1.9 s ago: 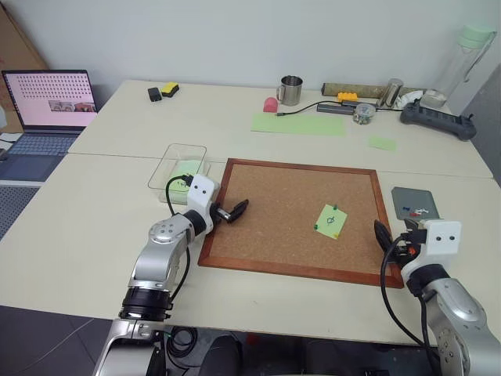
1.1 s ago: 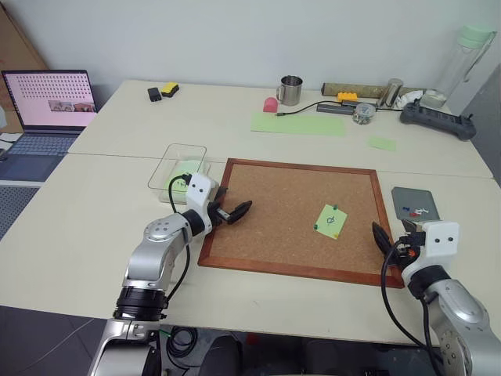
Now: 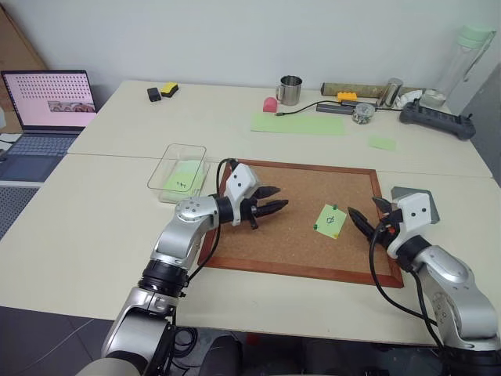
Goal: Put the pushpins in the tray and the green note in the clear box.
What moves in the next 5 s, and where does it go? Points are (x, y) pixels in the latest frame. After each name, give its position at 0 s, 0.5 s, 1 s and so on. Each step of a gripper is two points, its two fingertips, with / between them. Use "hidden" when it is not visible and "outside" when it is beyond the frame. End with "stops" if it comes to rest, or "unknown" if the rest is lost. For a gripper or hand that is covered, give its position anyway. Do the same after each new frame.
green pushpin: (335, 208) (335, 208) (335, 208) (335, 208) hidden hidden hidden hidden hidden (420, 207) (420, 207)
left gripper: (288, 201)/(280, 190) (290, 207)/(289, 204) (292, 218)/(291, 215) (293, 220)/(291, 217) stops
right gripper: (348, 208)/(373, 197) (339, 207)/(361, 199) (326, 209)/(347, 200) (328, 206)/(337, 202) (331, 205)/(335, 203) (331, 194)/(334, 192) (394, 186)/(397, 184) (414, 192)/(418, 191) (406, 189)/(426, 188) (346, 220)/(363, 210) (330, 232)/(338, 225)

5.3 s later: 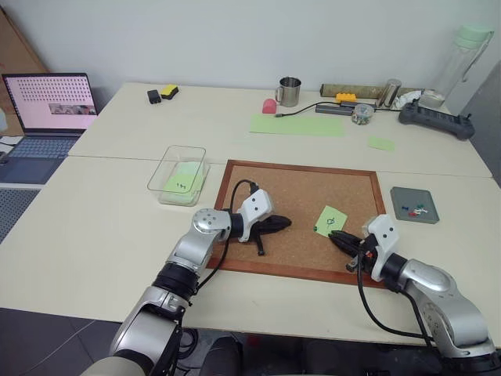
green paper note: (330, 222) (330, 222) (330, 222) (330, 222) (330, 222) (330, 222) (330, 222) (326, 218) (326, 212) (326, 207) (312, 202)
green pushpin: (315, 227) (315, 227) (315, 227) (315, 227) (315, 227) (315, 227) hidden hidden hidden (312, 219) (301, 221)
left gripper: (291, 223)/(290, 220) (292, 225)/(291, 221) (293, 226)/(291, 223) (292, 227)/(291, 224) (292, 228)/(291, 225) (291, 228)/(290, 225) (291, 228)/(290, 225) (291, 228)/(290, 226) (292, 218)/(292, 215) (299, 200)/(298, 197) (309, 195)/(305, 194)
right gripper: (329, 235)/(332, 232) (358, 216)/(361, 214) (394, 194)/(397, 192) (388, 194)/(395, 191) (358, 203)/(371, 196) (317, 221)/(328, 211) (307, 227)/(313, 221) (306, 219)/(309, 215) (307, 214)/(309, 210) (307, 220)/(308, 215) (295, 223)/(296, 218)

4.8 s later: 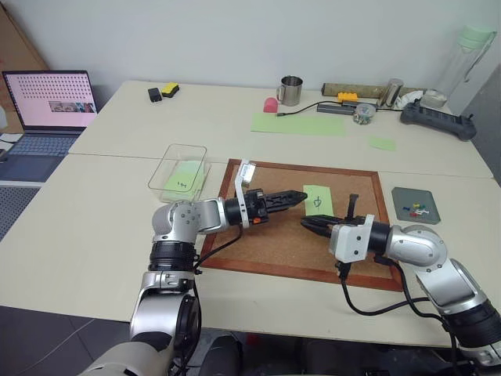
green paper note: (319, 202) (307, 201) (299, 199) (290, 197) (311, 195) (335, 196) (329, 198) (330, 198) (314, 186) (276, 156) (240, 164)
green pushpin: (306, 221) (299, 218) (296, 214) (294, 209) hidden hidden hidden hidden hidden hidden hidden
left gripper: (307, 196)/(304, 193) (307, 195)/(303, 194) (302, 195)/(299, 195) (298, 195)/(295, 195) (320, 195)/(317, 195) (346, 199)/(344, 197) (340, 201)/(338, 199) (341, 201)/(338, 200) (325, 188)/(323, 187) (286, 156)/(283, 154) (249, 149)/(233, 149)
right gripper: (301, 222)/(302, 218) (293, 220)/(294, 216) (291, 215)/(292, 211) (288, 211)/(289, 206) (345, 204)/(348, 200) (414, 196)/(418, 193) (413, 195)/(424, 192) (411, 195)/(433, 190) (401, 188)/(422, 182) (380, 172)/(395, 163) (357, 172)/(372, 160)

